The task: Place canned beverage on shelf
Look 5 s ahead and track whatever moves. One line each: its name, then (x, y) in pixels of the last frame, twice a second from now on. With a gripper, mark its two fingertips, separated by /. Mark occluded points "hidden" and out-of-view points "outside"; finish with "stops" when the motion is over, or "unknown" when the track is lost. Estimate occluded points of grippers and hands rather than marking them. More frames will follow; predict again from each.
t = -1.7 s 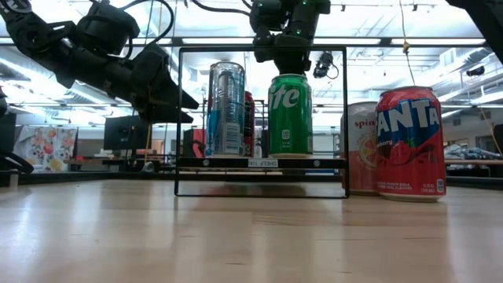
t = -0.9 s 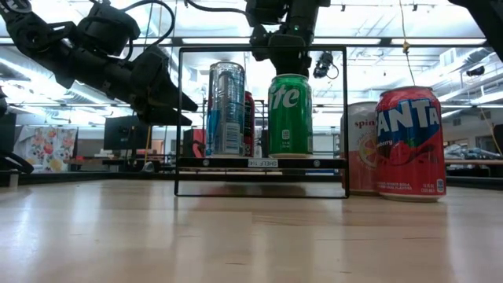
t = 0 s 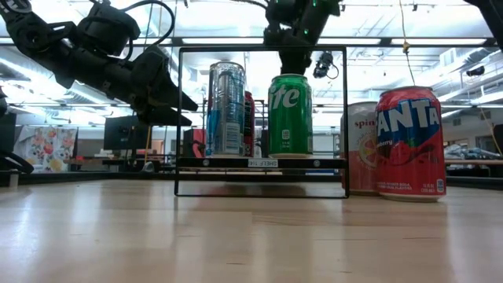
robot's right gripper: (278, 91)/(279, 97) (286, 109)/(281, 111) (286, 117)/(287, 120) (283, 117)/(292, 120) (281, 116)/(293, 120) (276, 100)/(288, 106) (279, 98)/(288, 107) (284, 101)/(291, 114) (283, 96)/(289, 113) (286, 100)/(293, 112) (310, 94)/(315, 103)

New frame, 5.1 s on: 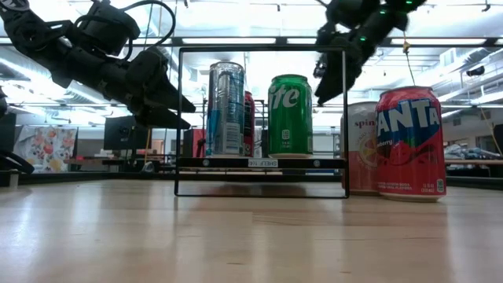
white and pink Spindrift can: (367, 148) (367, 148) (367, 148) (362, 150) (356, 152) (351, 154) stops
robot's left gripper: (191, 126)/(196, 109) (190, 127)/(197, 107) (190, 127)/(197, 106) (190, 128)/(197, 106) (190, 128)/(196, 106) (190, 128)/(195, 106) (190, 128)/(195, 106) (190, 127)/(193, 106) (178, 146)/(177, 131) (174, 150)/(173, 136) (173, 151)/(173, 136)
robot's right gripper: (315, 95)/(318, 103) (336, 95)/(331, 103) (363, 78)/(338, 95) (366, 95)/(343, 109) (347, 122)/(340, 129) (335, 128)/(348, 130) (327, 119)/(342, 122) (348, 102)/(348, 106) (352, 105)/(346, 111) (356, 124)/(342, 127) (361, 145)/(346, 148)

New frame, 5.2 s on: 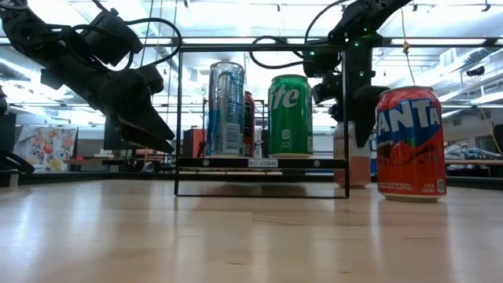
white and pink Spindrift can: (352, 154) (332, 131) (313, 101) hidden hidden hidden hidden hidden hidden hidden hidden
robot's right gripper: (360, 145)/(348, 147) (334, 119)/(330, 117) (311, 98)/(311, 99) (298, 118)/(300, 120) (290, 125)/(293, 128) (288, 123)/(291, 128) (291, 124)/(293, 128) (285, 123)/(286, 127) (286, 123)/(287, 127) (302, 114)/(305, 119) (330, 95)/(328, 102)

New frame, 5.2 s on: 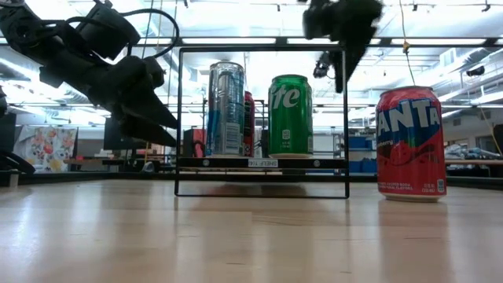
red Fanta can: (410, 144) (410, 144) (410, 144) (407, 141) (403, 140) (402, 140) (402, 140) (402, 140) (420, 127) (351, 58) (302, 45)
robot's left gripper: (178, 144)/(179, 125) (137, 160)/(123, 126) (125, 127)/(84, 73) (124, 131)/(86, 76) (128, 130)/(91, 78) stops
robot's right gripper: (345, 79)/(339, 93) (434, 57)/(402, 78) (457, 120)/(419, 121) (495, 111)/(436, 133) (456, 108)/(415, 123) (417, 78)/(384, 99) (402, 74)/(372, 95) (420, 134)/(381, 139) (428, 122)/(397, 124) (353, 57)/(344, 58) (301, 42)/(301, 42)

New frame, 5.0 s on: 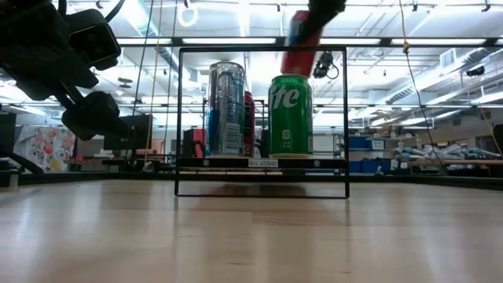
red Fanta can: (302, 45) (263, 59) (248, 97) (246, 117) (244, 129) stops
robot's left gripper: (127, 132)/(93, 81) (133, 131)/(103, 84) (136, 148)/(112, 121) (138, 165)/(128, 154) (139, 165)/(131, 154) (139, 165)/(131, 154) (139, 165)/(131, 154) (139, 165)/(131, 154) (152, 137)/(149, 123) (155, 89)/(152, 66) (153, 79)/(153, 60)
robot's right gripper: (301, 42)/(301, 42) (263, 56)/(264, 57) (243, 91)/(244, 94) (240, 114)/(242, 118) (243, 122)/(244, 127) (241, 124)/(242, 129) (241, 123)/(242, 128) (248, 108)/(248, 113) (249, 62)/(250, 68) (264, 48)/(268, 54) (292, 46)/(295, 55)

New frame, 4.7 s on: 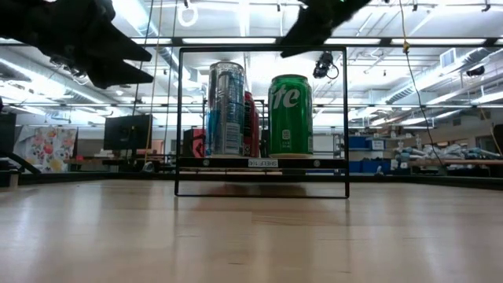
robot's left gripper: (154, 80)/(151, 57) (152, 77)/(153, 58) (147, 71)/(147, 51) (157, 58)/(155, 35) (152, 64)/(152, 43) (159, 74)/(159, 56) (158, 77)/(158, 61) (145, 76)/(143, 60) (150, 80)/(147, 62) (152, 79)/(154, 57) (152, 79)/(154, 61)
robot's right gripper: (278, 50)/(281, 57) (304, 45)/(308, 54) (348, 36)/(344, 53) (360, 39)/(352, 58) (377, 36)/(369, 54) (383, 41)/(370, 60) (382, 46)/(372, 62) (379, 47)/(373, 64) (378, 49)/(373, 65) (378, 51)/(373, 66) (376, 65)/(372, 79)

